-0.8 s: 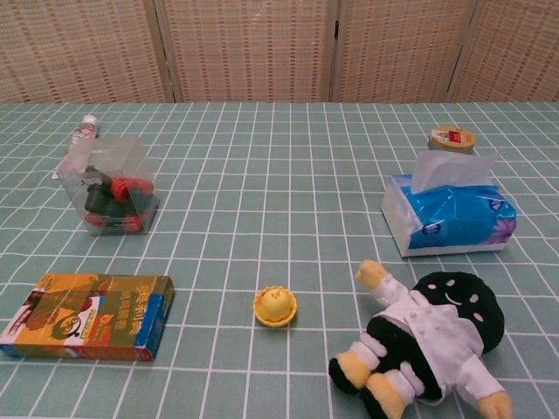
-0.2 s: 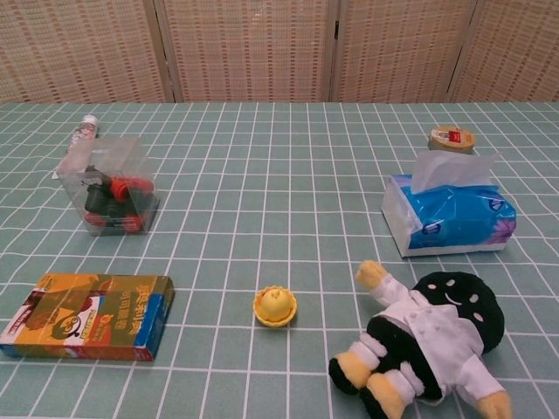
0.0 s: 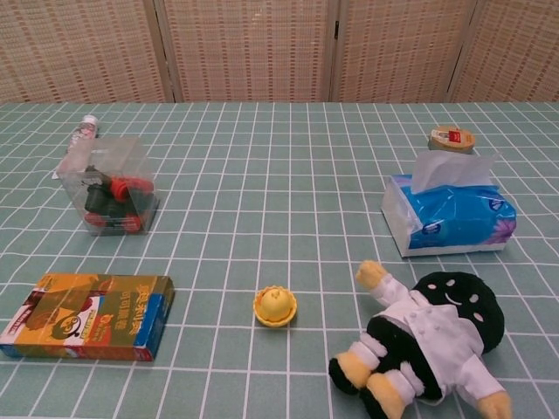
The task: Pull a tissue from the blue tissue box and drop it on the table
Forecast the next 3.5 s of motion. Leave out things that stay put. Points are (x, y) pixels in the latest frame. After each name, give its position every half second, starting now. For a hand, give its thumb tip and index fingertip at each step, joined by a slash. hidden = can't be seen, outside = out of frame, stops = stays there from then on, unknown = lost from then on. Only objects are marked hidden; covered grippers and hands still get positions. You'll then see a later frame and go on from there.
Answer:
white tissue: (453, 178) (453, 178) (453, 179) (457, 157) (446, 94) (386, 116) (353, 210) (349, 260)
five-fingered robot hand: outside (501, 167)/(464, 127) (477, 171)/(459, 144) (462, 133)/(459, 112) (471, 29)/(474, 21) (420, 61)/(414, 0) (429, 104)/(404, 29) outside

